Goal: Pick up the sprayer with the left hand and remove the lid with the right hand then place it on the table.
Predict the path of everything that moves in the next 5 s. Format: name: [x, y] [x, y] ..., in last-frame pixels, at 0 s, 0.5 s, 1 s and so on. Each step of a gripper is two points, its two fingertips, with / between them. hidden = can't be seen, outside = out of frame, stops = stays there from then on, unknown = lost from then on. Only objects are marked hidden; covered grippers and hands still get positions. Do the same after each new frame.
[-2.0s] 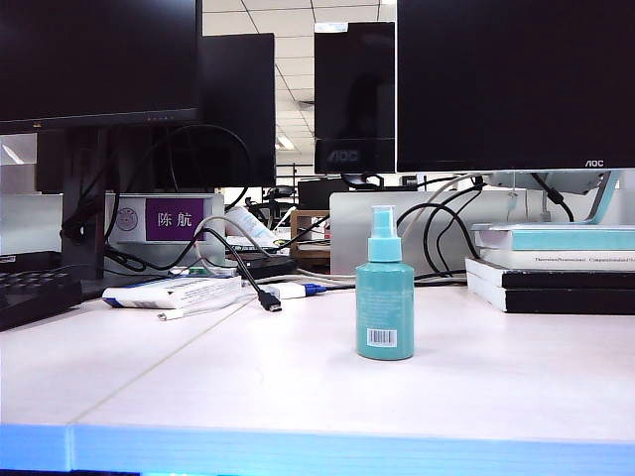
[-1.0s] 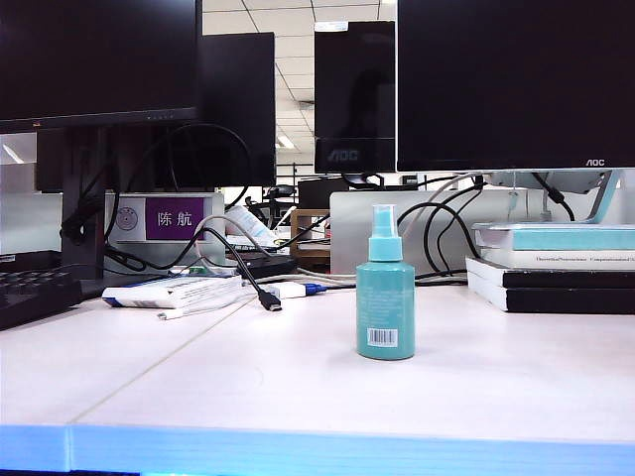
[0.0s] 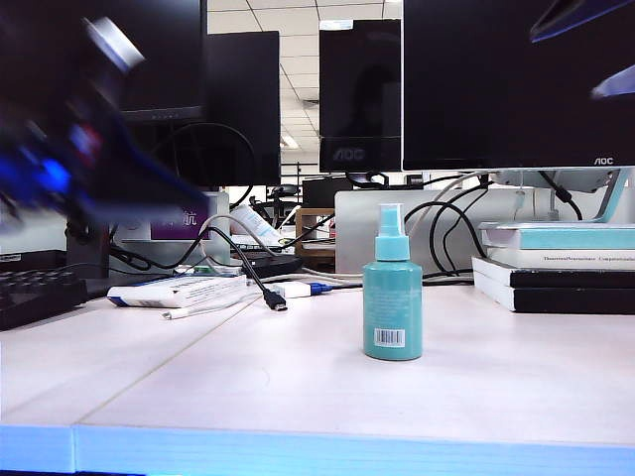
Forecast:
teal spray bottle: [388, 293] [388, 293] [388, 293] [396, 292] [401, 277] [440, 169] [480, 112] [513, 94] [512, 103] [493, 100] [490, 92]
clear plastic lid: [387, 221] [387, 221] [387, 221] [395, 218] [401, 205] [444, 91] [486, 27] [506, 12] [509, 21] [506, 18] [509, 11]
robot's left gripper: [191, 218]/[213, 206] [316, 224]/[330, 213] [366, 288]/[380, 274] [415, 320]/[441, 309] [418, 315]/[431, 307] [447, 159]/[451, 124] [514, 140]/[519, 94] [549, 117]/[551, 67] [541, 132]/[546, 89] [510, 129]/[513, 89] [507, 121]/[509, 83]
robot's right gripper: [531, 16]/[587, 82] [538, 78]/[578, 150] [534, 64]/[567, 139] [534, 64]/[567, 139] [534, 64]/[567, 139] [505, 23]/[523, 120] [494, 6]/[501, 79] outside/[492, 54] [490, 6]/[491, 27] [489, 10]/[491, 28] [498, 3]/[502, 20]

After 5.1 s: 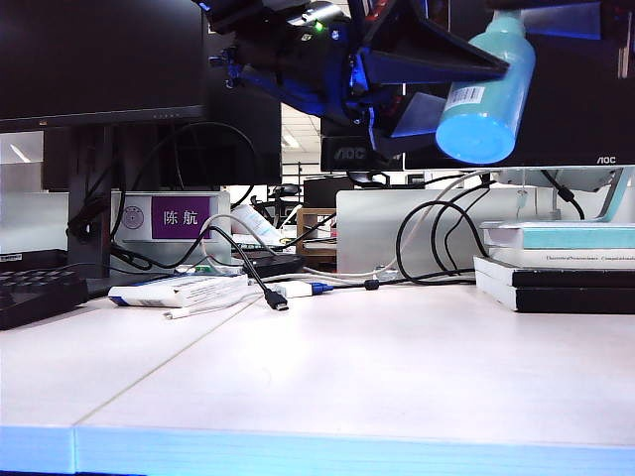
teal spray bottle: [489, 91] [426, 142] [373, 181] [361, 182] [342, 172] [295, 232] [295, 271] [296, 280] [295, 283] [291, 288] [291, 288]
clear plastic lid: [509, 10] [536, 47] [561, 109] [590, 167] [596, 195] [577, 288] [572, 320] [570, 312] [561, 312] [545, 312] [543, 317]
robot's left gripper: [507, 120]/[509, 82] [427, 197]/[436, 175] [379, 206]/[393, 196] [373, 207]/[393, 202] [348, 176]/[372, 172] [292, 238]/[317, 234] [300, 295]/[325, 289] [302, 300]/[327, 293] [285, 319]/[345, 306] [285, 231]/[345, 217] [218, 80]/[281, 58]
robot's right gripper: outside/[503, 13] [517, 4]/[522, 18] [552, 124]/[563, 133] [566, 159]/[578, 167] [565, 193]/[578, 199] [544, 288]/[557, 293] [539, 319]/[552, 324] [538, 310]/[551, 315] [519, 299]/[558, 316] [492, 239]/[553, 271] [514, 94]/[574, 136]

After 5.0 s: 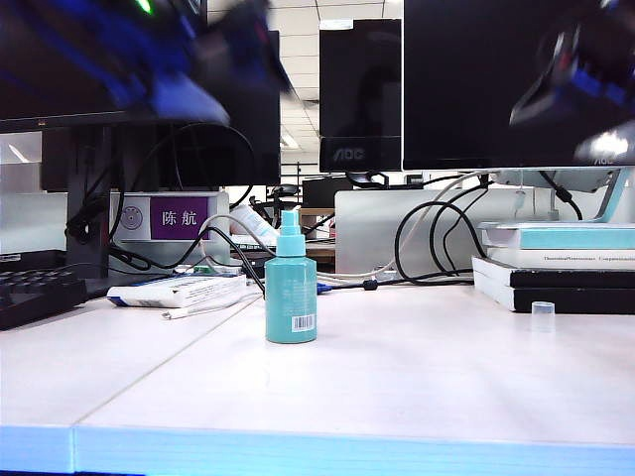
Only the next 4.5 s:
robot's left gripper: [230, 100]/[293, 79] outside outside outside outside outside outside outside stops
robot's right gripper: [510, 108]/[569, 149] outside outside outside outside outside outside outside outside outside

